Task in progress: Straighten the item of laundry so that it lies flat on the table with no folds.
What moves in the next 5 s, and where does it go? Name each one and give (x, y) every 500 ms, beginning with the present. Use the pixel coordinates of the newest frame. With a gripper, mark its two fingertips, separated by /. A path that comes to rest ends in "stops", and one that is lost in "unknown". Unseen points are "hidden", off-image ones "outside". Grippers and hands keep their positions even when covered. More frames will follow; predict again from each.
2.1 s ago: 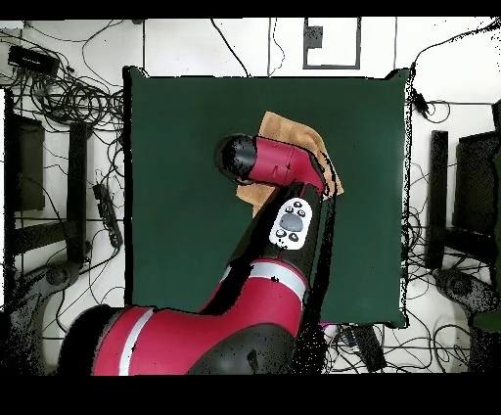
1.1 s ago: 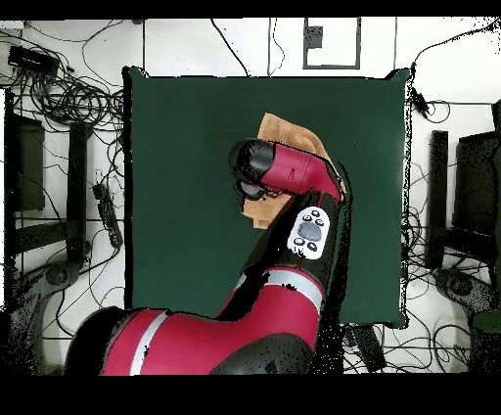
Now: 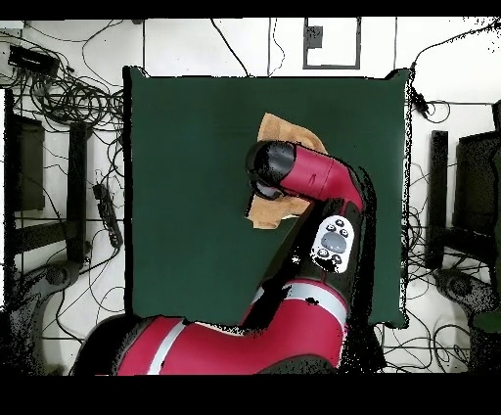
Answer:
orange towel: (290, 175) (290, 175) (295, 182) (298, 203) stops
gripper: (279, 177)/(292, 186) (285, 176)/(297, 185) (287, 195)/(299, 205) (287, 224)/(299, 234) (284, 225)/(297, 233) (287, 217)/(302, 223) (293, 220)/(309, 225) (297, 157)/(312, 162) (281, 129)/(297, 133) (272, 143)/(287, 146) (270, 175)/(284, 178)

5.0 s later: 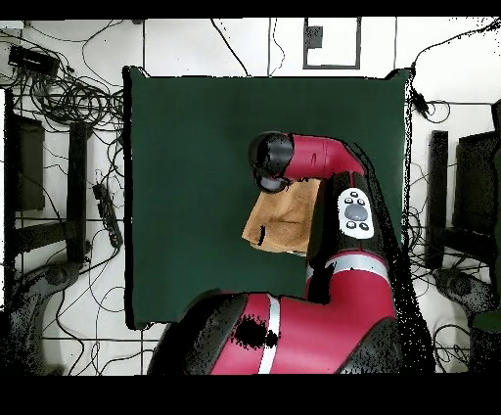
orange towel: (298, 203) (298, 203) (298, 203) (298, 203) (298, 203) (299, 201) (300, 198) (297, 192) (292, 189) stops
gripper: (270, 175)/(284, 178) (260, 202)/(274, 206) (265, 201)/(279, 206) (266, 200)/(280, 205) (267, 200)/(280, 205) (268, 198)/(281, 202) (269, 191)/(282, 196) (270, 166)/(284, 170) (265, 147)/(279, 151) (254, 116)/(269, 119) (242, 85)/(257, 88)

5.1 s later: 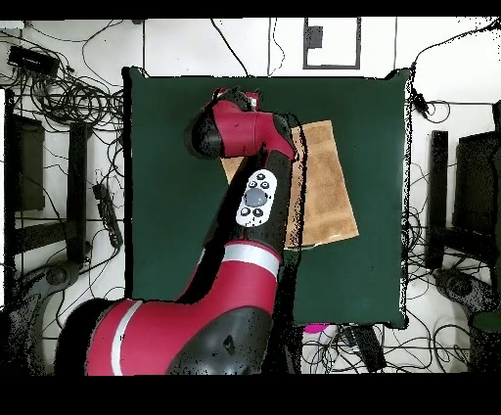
gripper: (242, 83)/(258, 86) (250, 91)/(267, 97) (246, 132)/(263, 139) (250, 156)/(265, 162) (258, 163)/(272, 169) (263, 172)/(276, 178) (268, 166)/(281, 172) (273, 153)/(286, 158) (276, 149)/(289, 155) (276, 172)/(290, 181) (279, 158)/(295, 167)

